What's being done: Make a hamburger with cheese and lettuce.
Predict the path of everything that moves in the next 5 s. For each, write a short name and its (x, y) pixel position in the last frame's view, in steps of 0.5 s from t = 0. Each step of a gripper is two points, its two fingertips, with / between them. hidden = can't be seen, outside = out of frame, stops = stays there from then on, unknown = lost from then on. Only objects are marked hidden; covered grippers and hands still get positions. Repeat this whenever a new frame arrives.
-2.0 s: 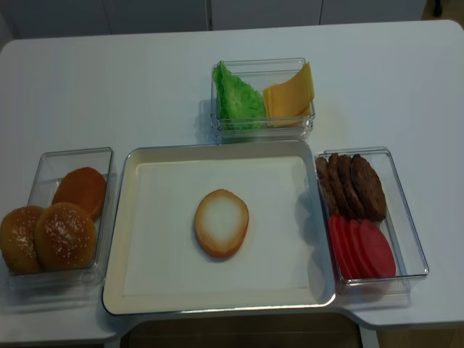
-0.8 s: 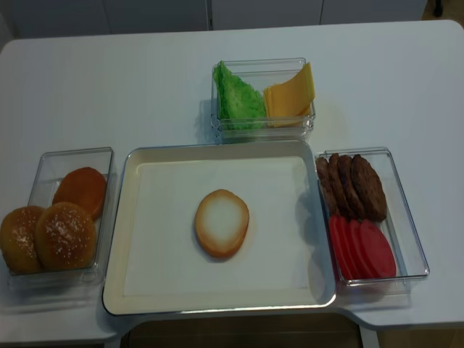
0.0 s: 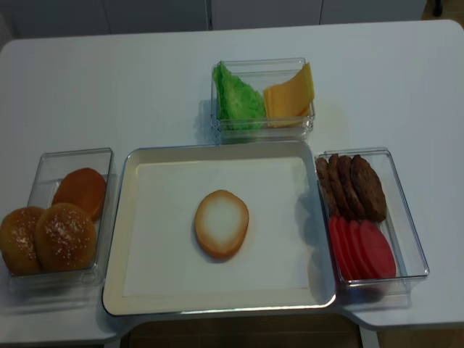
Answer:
green lettuce leaf: (239, 101) (239, 101) (239, 101) (239, 101) (239, 101) (239, 101) (239, 101) (238, 98) (236, 87) (232, 59) (245, 98)
black robot gripper: outside outside (374, 67)/(381, 67) (301, 64)/(310, 64) (228, 61)/(239, 61) (227, 67)/(235, 67) (226, 73)/(231, 73) (225, 73)/(229, 73) (225, 61)/(228, 61) (228, 27)/(232, 27) (242, 63)/(245, 63)

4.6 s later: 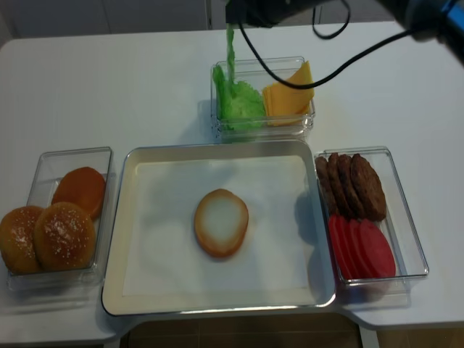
green lettuce leaf: (231, 53) (248, 109) (265, 166) (256, 163) (249, 189) (245, 195) (238, 217) (234, 219) (226, 221) (219, 223) (219, 223)
black robot gripper: (229, 20)/(233, 20) (245, 74)/(249, 74) (262, 128)/(265, 128) (251, 136)/(255, 136) (243, 161)/(246, 161) (237, 170)/(240, 168) (227, 183)/(231, 182) (223, 185)/(226, 184) (218, 185)/(228, 184) (209, 179)/(227, 180) (243, 173)/(259, 178)

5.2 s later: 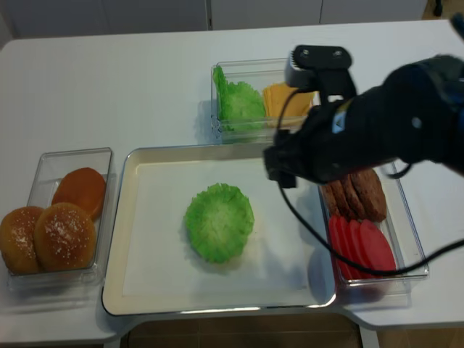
black robot gripper: (270, 173)/(284, 179) (359, 180)/(375, 190) (399, 178)/(415, 189) (428, 175)/(444, 186) (444, 173)/(460, 183) outside outside outside outside outside outside

